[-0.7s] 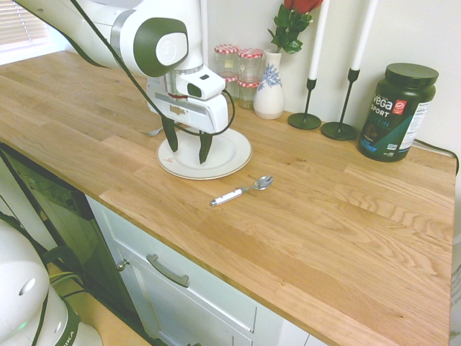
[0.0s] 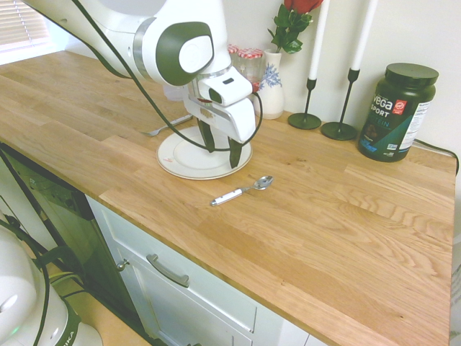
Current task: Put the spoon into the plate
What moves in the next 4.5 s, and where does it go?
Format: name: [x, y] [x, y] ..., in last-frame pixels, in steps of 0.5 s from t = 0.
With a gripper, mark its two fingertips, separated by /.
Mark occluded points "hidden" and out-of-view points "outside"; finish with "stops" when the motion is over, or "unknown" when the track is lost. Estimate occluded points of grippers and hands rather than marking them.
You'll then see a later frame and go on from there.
spoon with white handle: [242, 190] [242, 190] [242, 190] [242, 190] [242, 190] [240, 189] [241, 180] [233, 153] [197, 141] [191, 140]
robot gripper: [211, 152]/[233, 168] [223, 173]/[245, 192] [228, 181]/[248, 201] [228, 183]/[247, 204] [229, 186]/[241, 201] [230, 189]/[236, 196] [233, 182]/[237, 186] [225, 156]/[229, 160] [191, 145]/[196, 147] [184, 143]/[190, 145]

